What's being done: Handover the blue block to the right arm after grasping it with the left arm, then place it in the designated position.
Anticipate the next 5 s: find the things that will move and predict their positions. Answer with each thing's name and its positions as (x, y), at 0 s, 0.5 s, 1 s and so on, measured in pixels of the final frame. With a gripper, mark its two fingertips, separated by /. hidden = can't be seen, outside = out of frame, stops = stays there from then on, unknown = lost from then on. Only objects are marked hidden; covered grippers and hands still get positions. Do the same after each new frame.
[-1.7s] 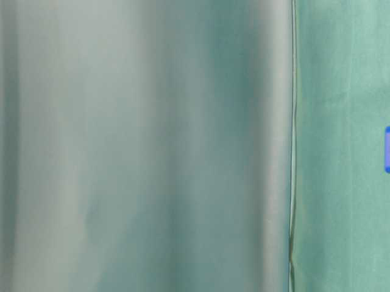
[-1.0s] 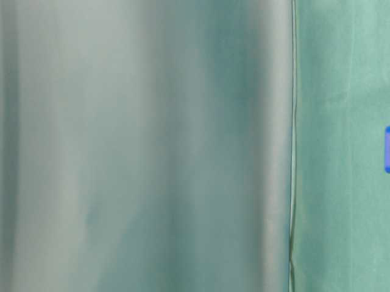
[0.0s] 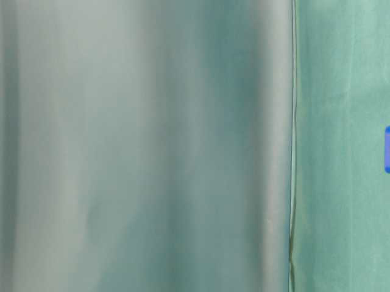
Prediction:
left gripper: outside outside (71, 191)/(91, 184) (98, 161)/(113, 162) (159, 152)/(165, 156) (189, 153)/(191, 157) (192, 155)/(194, 158) (193, 154)/(195, 157) (217, 153)/(218, 156) (308, 149)/(302, 152) (376, 145)/(365, 148)

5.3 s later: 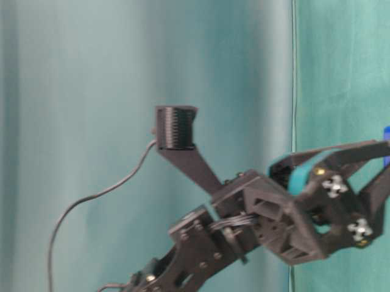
blue block: (388, 150) (388, 150) (386, 150) (386, 150) (310, 150) (199, 149) (106, 156) (108, 156) (108, 156) (108, 156) (91, 157)
left gripper: (389, 146)/(384, 147) (389, 146)/(389, 146) (389, 146)/(389, 146) (389, 146)/(389, 146) (332, 146)/(330, 149) (224, 144)/(225, 150) (126, 150)/(133, 155) (127, 149)/(135, 154) (127, 149)/(135, 154) (127, 149)/(135, 154) (108, 147)/(120, 153)

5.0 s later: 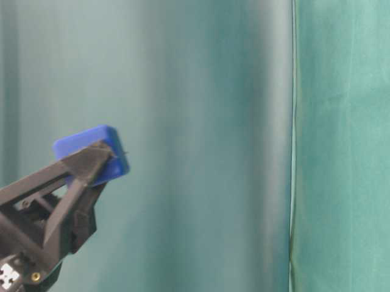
blue block: (91, 157) (34, 179) (29, 184) stops
left gripper: (108, 147)/(119, 153) (37, 163)/(61, 167) (28, 169)/(55, 171) (28, 169)/(55, 171) (28, 169)/(55, 171) (28, 169)/(55, 171) (29, 168)/(55, 171) (30, 168)/(56, 171) (32, 168)/(57, 171) stops

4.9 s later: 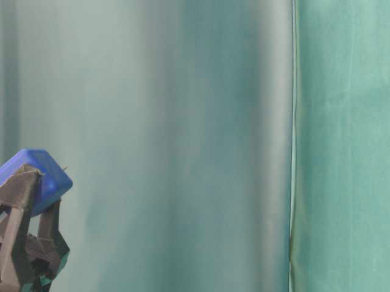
blue block: (32, 184) (32, 184) (34, 185) (34, 185) (33, 186) (32, 187) (33, 186) (33, 186) (33, 186) (36, 174) (42, 148)
left gripper: (34, 167)/(58, 172) (34, 167)/(58, 172) (37, 168)/(62, 173) (37, 169)/(62, 173) (36, 170)/(61, 174) (34, 170)/(59, 174) (36, 170)/(60, 175) (37, 170)/(61, 175) (31, 172)/(62, 176) (26, 189)/(61, 186) (23, 219)/(56, 206)
right gripper: outside (71, 0)/(0, 9) (69, 83)/(0, 93) (71, 158)/(0, 169) (67, 196)/(0, 205) (65, 203)/(2, 212) (65, 203)/(6, 214) (65, 203)/(7, 215) (66, 203)/(7, 215) (68, 187)/(9, 201) (72, 155)/(14, 171)

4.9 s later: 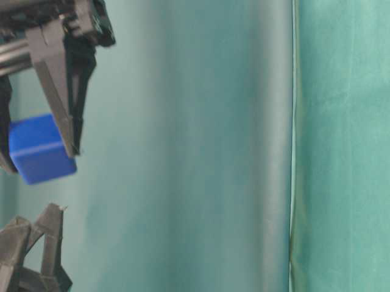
blue block: (41, 149) (43, 143) (56, 135) (71, 128) (72, 128) (72, 128) (71, 128) (78, 126) (115, 107) (171, 78) (182, 74)
left gripper: (23, 219)/(57, 206) (21, 222)/(55, 208) (20, 223)/(54, 209) (21, 223)/(55, 209) (23, 224)/(55, 209) (23, 224)/(55, 209) (23, 224)/(55, 209) (23, 224)/(55, 209) (25, 223)/(57, 209) (31, 220)/(63, 207) (34, 220)/(65, 206)
right gripper: (74, 156)/(13, 172) (65, 150)/(15, 165) (58, 149)/(29, 155) (54, 151)/(46, 146) (54, 151)/(47, 146) (54, 151)/(47, 146) (54, 151)/(46, 146) (61, 149)/(54, 144) (103, 132)/(96, 126) (166, 104)/(159, 99) (179, 100)/(171, 95)

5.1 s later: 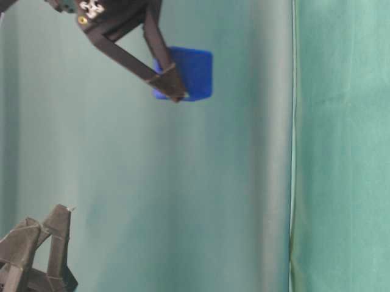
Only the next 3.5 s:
blue block: (183, 74) (266, 100) (338, 129) (375, 157) (379, 162) (379, 166) (386, 155) (386, 155)
right gripper: (180, 100)/(172, 95) (274, 127)/(261, 121) (355, 158)/(337, 150) (389, 180)/(389, 171) (389, 186)/(389, 177) (389, 190)/(389, 181) (389, 190)/(389, 179) (381, 187)/(360, 176)

